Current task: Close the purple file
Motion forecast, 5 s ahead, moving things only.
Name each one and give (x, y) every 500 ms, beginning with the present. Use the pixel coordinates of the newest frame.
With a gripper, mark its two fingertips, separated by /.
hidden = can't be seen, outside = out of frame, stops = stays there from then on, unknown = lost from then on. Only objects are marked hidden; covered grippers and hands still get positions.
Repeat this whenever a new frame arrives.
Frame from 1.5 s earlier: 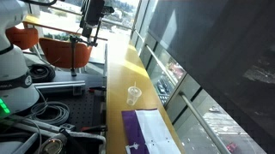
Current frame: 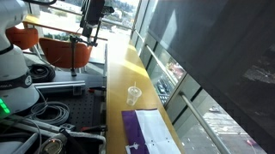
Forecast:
gripper: (85, 36)/(83, 28) (85, 36)/(83, 28) (85, 36)/(83, 29) (104, 61)/(98, 51) (140, 106)/(127, 86) (161, 132)/(146, 110) (160, 146)/(148, 126) outside outside outside outside

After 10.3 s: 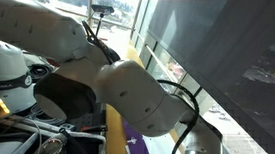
purple file folder: (151, 136) (151, 136) (151, 136) (151, 136) (150, 135) (149, 132) (148, 131) (150, 135) (150, 139) (151, 139) (147, 134)
gripper: outside outside outside outside outside outside outside outside outside outside (182, 140)/(182, 139)

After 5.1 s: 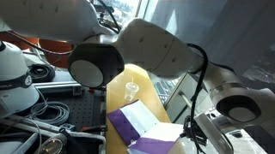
purple file folder: (147, 133) (143, 124) (141, 120) (138, 115) (135, 111) (137, 115) (149, 131) (162, 137) (161, 135) (161, 133) (161, 131)
clear plastic cup with straw: (131, 91) (129, 89) (128, 89) (123, 85) (118, 83) stops
gripper: (181, 137)/(180, 136) (176, 122)/(176, 122) (175, 113)/(175, 113) (170, 102)/(170, 102) (165, 98)/(165, 98) (169, 104)/(169, 104) (183, 120)/(183, 120) (194, 122)/(194, 122) (188, 112)/(188, 112) (186, 111)/(186, 111) (198, 120)/(198, 120)

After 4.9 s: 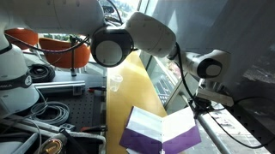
purple file folder: (161, 132) (162, 130) (160, 124) (162, 122) (162, 119) (158, 112) (156, 109) (155, 109) (153, 108) (153, 107) (155, 102)
gripper: (195, 119)/(195, 119) (196, 117)/(196, 117) (188, 107)/(187, 107) (191, 106)/(191, 106) (189, 103)/(189, 103) (184, 97)/(184, 97) (184, 96)/(183, 96) (183, 96)/(183, 96) (183, 95)/(182, 95) (179, 92)/(179, 92) (178, 85)/(178, 85)

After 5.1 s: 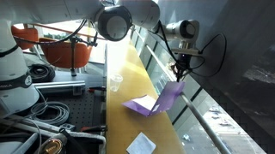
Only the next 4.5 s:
purple file folder: (156, 101) (158, 91) (156, 89) (156, 100) (157, 111) (157, 119) (157, 124) stops
gripper: (178, 82)/(178, 82) (179, 70)/(179, 70) (176, 71)/(176, 71) (175, 84)/(175, 84) (172, 97)/(172, 97) (169, 102)/(166, 101) (169, 102)/(160, 99) (173, 100)/(161, 95) (178, 98)/(166, 92) (181, 94)/(169, 88)

